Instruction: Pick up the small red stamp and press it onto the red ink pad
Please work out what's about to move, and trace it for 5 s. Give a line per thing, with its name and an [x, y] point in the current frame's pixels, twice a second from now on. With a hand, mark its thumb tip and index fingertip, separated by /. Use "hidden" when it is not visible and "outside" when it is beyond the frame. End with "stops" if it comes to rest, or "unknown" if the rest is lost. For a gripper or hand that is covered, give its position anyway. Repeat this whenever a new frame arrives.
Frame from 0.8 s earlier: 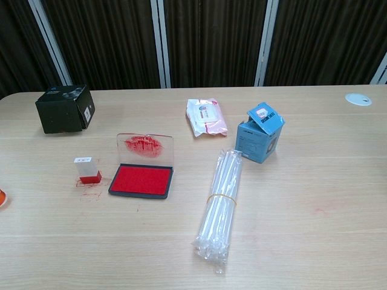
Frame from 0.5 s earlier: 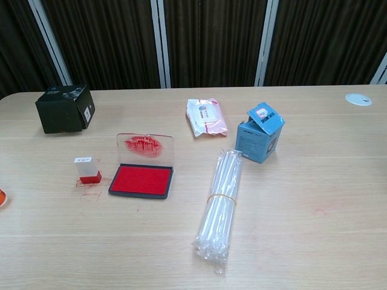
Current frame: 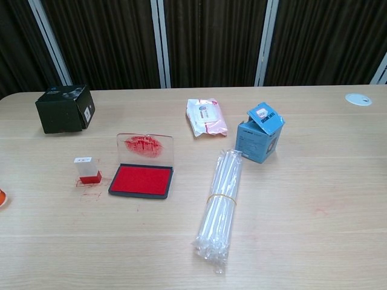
small red and white stamp: [88, 170] [88, 170] [88, 170] [88, 170] [88, 170] [89, 170] [89, 170] [94, 160] [108, 156] [124, 162] [130, 169]
left robot hand: outside [58, 155]/[67, 132] [74, 161]/[79, 143] [84, 164]/[86, 151] [87, 165]/[89, 154] [89, 166]/[90, 156] [90, 166]/[90, 156] [95, 156]/[94, 146] [109, 151]/[109, 141] [125, 157]/[127, 146] [131, 165]/[133, 155]

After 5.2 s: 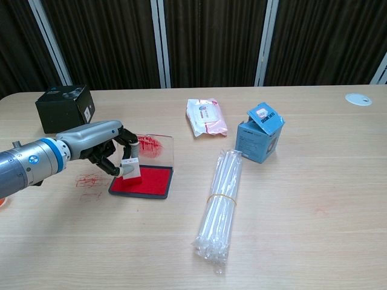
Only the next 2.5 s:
small red and white stamp: [131, 172] [132, 172] [124, 154] [91, 159] [89, 172] [89, 172]
left robot hand: [133, 168]/[135, 158] [134, 170]/[135, 159] [125, 149]/[126, 140] [91, 155]/[93, 144] [86, 168]/[89, 159] [86, 177]/[97, 153]

